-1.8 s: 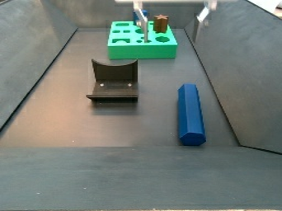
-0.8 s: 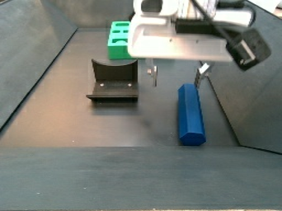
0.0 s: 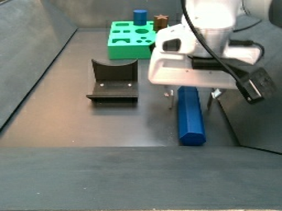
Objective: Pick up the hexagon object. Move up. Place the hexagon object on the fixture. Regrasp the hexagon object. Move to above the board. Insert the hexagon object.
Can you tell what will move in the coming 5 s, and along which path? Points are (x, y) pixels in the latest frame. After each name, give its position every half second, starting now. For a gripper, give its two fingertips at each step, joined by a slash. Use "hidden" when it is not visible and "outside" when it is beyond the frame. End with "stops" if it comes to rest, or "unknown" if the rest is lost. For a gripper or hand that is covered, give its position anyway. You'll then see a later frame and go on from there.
blue hexagonal prism: (191, 114) (194, 114) (193, 115) (195, 113) (197, 103) (202, 88) (208, 72) (214, 48) (200, 23) (174, 5) (154, 1)
gripper: (172, 105)/(206, 108) (183, 107)/(198, 108) (182, 107)/(197, 108) (183, 107)/(198, 108) (185, 94)/(201, 96) (187, 83)/(204, 84) (191, 66)/(209, 67) (197, 45)/(217, 47) (176, 21)/(195, 23) (156, 7)/(174, 9) outside/(158, 0)

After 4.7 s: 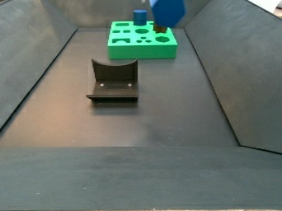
blue hexagonal prism: (165, 0) (148, 1) (132, 20) (120, 23) (116, 26) (117, 32) (117, 47) (116, 59) (114, 65) stops
gripper: (149, 2)/(167, 5) (135, 1)/(152, 3) (122, 15)/(138, 16) (111, 15)/(127, 15) (108, 13)/(124, 12) (108, 12)/(124, 11) (110, 34)/(125, 34) (111, 51)/(124, 51) (101, 49)/(132, 49) (97, 27)/(131, 27) (93, 2)/(127, 2)

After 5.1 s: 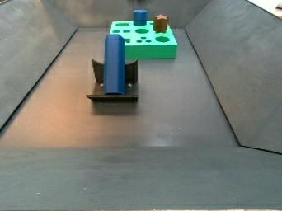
blue hexagonal prism: (114, 65) (114, 65) (114, 65) (114, 65) (114, 65) (114, 65) (114, 65) (114, 65) (114, 65) (115, 64) (104, 44)
gripper: outside outside outside outside outside outside outside (94, 11)/(130, 7) (97, 37)/(130, 34) (105, 55)/(124, 53) (98, 36)/(112, 35)

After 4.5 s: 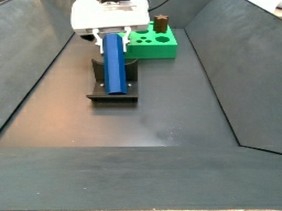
blue hexagonal prism: (115, 64) (104, 44) (94, 23) (88, 11) hidden hidden hidden hidden (161, 3) (162, 10) (163, 16)
gripper: (105, 55)/(124, 53) (98, 36)/(112, 35) (88, 10)/(104, 9) outside outside outside outside outside outside outside (157, 1)/(168, 2)

